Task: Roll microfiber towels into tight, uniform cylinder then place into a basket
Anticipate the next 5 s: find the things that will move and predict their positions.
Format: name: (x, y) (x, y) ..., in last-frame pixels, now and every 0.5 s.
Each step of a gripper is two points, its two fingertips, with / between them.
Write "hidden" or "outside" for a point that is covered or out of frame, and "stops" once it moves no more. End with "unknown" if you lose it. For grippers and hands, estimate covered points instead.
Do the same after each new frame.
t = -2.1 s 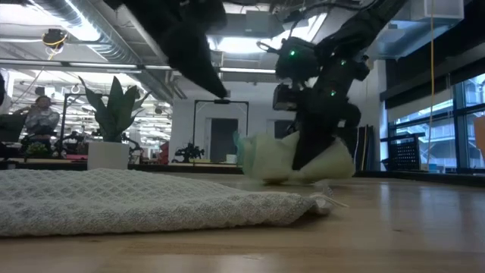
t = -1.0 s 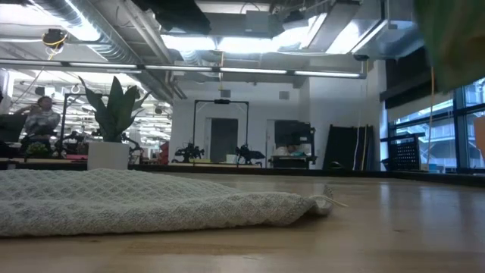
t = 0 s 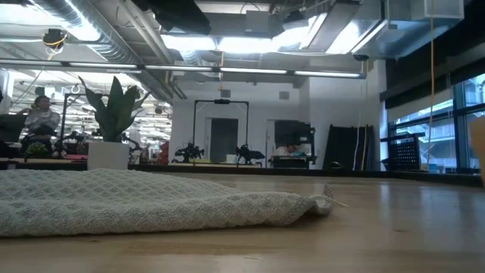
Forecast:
orange plastic basket: (480, 148) (470, 159) (464, 165) (464, 165) (464, 165) (464, 165) (457, 166) (453, 166) stops
robot's left gripper: (209, 31)/(207, 26) (208, 29)/(205, 23) (208, 29)/(205, 23) (208, 29)/(205, 23) (206, 31)/(203, 25) (206, 31)/(203, 25) (206, 31)/(203, 25) (206, 31)/(203, 25) (206, 31)/(203, 26) (206, 31)/(203, 26) (193, 44)/(191, 38)
robot's right gripper: outside outside outside outside outside outside outside outside outside outside (479, 4)/(436, 58)

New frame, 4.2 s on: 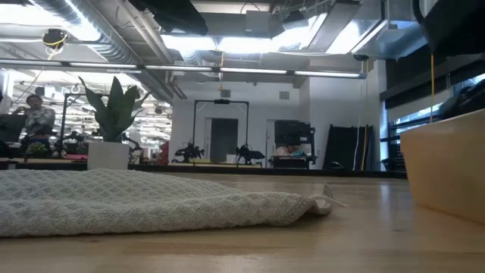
robot's left gripper: (206, 31)/(203, 26) (206, 31)/(203, 26) (167, 57)/(164, 48) (113, 69)/(110, 61) (98, 64)/(93, 55) (98, 65)/(93, 55) (95, 67)/(90, 58) (84, 97)/(78, 91) (77, 133)/(67, 131) (78, 171)/(74, 171) (83, 179)/(85, 179)
robot's right gripper: outside outside (419, 3)/(397, 50) (319, 47)/(321, 84) (307, 127)/(319, 161) (313, 174)/(326, 196) (320, 194)/(324, 199) (321, 198)/(321, 198) (322, 198)/(322, 198) (317, 197)/(317, 197) (317, 197)/(317, 197)

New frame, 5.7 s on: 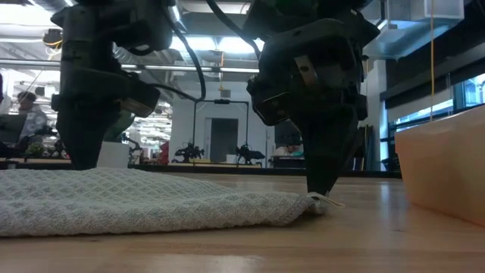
white waffle-weave towel: (140, 202) (140, 202) (145, 179) (157, 148) (194, 117) (217, 100) (231, 94) (246, 100) (239, 106) (244, 126) (240, 138)
robot's left gripper: (84, 179)/(86, 179) (86, 179)/(86, 179) (97, 122)/(97, 122) (113, 53)/(113, 53) outside (176, 3)/(176, 3) outside (184, 0)/(184, 0) outside (119, 46)/(119, 46) (126, 80)/(126, 80)
robot's right gripper: (317, 197)/(317, 197) (317, 197)/(317, 197) (298, 131)/(298, 131) (280, 61)/(280, 61) (277, 36)/(277, 36) (290, 39)/(290, 39) (289, 28)/(289, 28) (309, 27)/(309, 27) (321, 44)/(321, 44) (371, 91)/(371, 91) (348, 116)/(348, 116)

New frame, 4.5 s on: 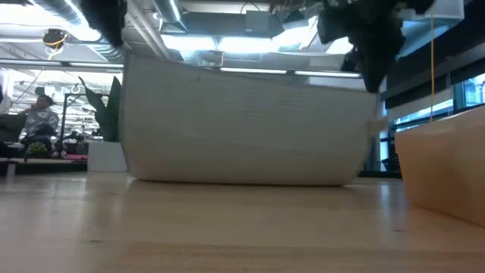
white waffle-weave towel: (244, 126) (240, 138) (235, 150) (231, 162) (224, 172) (230, 177) (230, 177) (234, 177) (239, 178) (219, 181) (213, 183)
robot's left gripper: (119, 46)/(119, 46) (126, 80)/(126, 80) (129, 117)/(129, 117) (146, 129)/(146, 129) (147, 130)/(147, 130) (156, 132)/(160, 132) (161, 156)/(164, 155) (151, 181)/(153, 182) (146, 186)/(149, 186) (151, 186)/(153, 185) (165, 157)/(167, 155)
robot's right gripper: (371, 91)/(371, 91) (348, 116)/(348, 116) (311, 135)/(311, 135) (303, 138)/(303, 138) (299, 144)/(300, 143) (293, 141)/(295, 141) (311, 147)/(305, 155) (320, 168)/(317, 172) (318, 174)/(318, 176) (303, 178)/(305, 178) (293, 144)/(294, 152)

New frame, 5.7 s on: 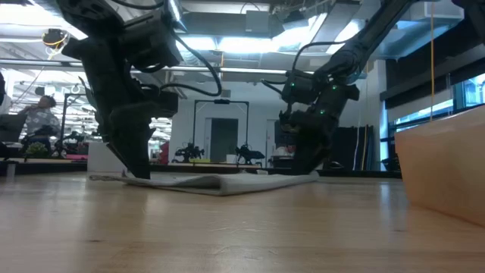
rolled yellow-green towel: hidden hidden hidden hidden hidden hidden (436, 183) (429, 182) (422, 181) stops
white waffle-weave towel: (211, 183) (226, 183) (231, 183) (231, 183) (231, 183) (230, 183) (231, 182) (235, 177) (239, 171) stops
orange plastic basket: (449, 164) (449, 164) (449, 164) (449, 164) (449, 164) (453, 153) (438, 166) (434, 166) (431, 166) stops
robot's left gripper: (140, 184)/(142, 184) (174, 187)/(177, 185) (174, 146)/(175, 144) (168, 132)/(168, 129) (166, 132)/(166, 129) (165, 131)/(165, 128) (159, 134)/(157, 131) (159, 134)/(157, 131) (159, 134)/(157, 131) (156, 131)/(151, 130) (165, 144)/(159, 144)
robot's right gripper: (297, 180)/(302, 184) (283, 174)/(288, 176) (313, 134)/(305, 141) (329, 140)/(303, 144) (318, 173)/(291, 170) (316, 196)/(289, 188) (304, 191)/(292, 187) (286, 169)/(284, 169) (274, 155)/(273, 155) stops

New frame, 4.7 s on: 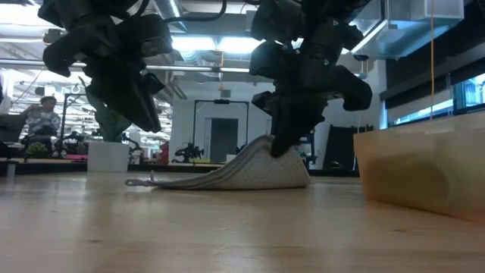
white waffle-weave towel: (239, 170) (239, 170) (239, 170) (238, 170) (236, 164) (243, 166) (245, 174) (245, 174) (245, 174) (247, 176) (249, 177)
robot's left gripper: (157, 131)/(150, 130) (163, 166)/(156, 168) (158, 191)/(151, 195) (146, 191)/(146, 191) (160, 154)/(160, 154) (182, 153)/(182, 153) (198, 148)/(199, 148) (194, 136)/(195, 135) (158, 101)/(158, 99) (149, 95)/(149, 93) (149, 95)/(150, 93)
robot's right gripper: (273, 155)/(272, 155) (273, 155)/(272, 155) (273, 154)/(272, 154) (276, 156)/(275, 156) (284, 149)/(284, 149) (290, 152)/(290, 152) (291, 153)/(289, 153) (296, 142)/(296, 144) (271, 134)/(267, 140) (303, 180)/(298, 182) (290, 164)/(279, 164)

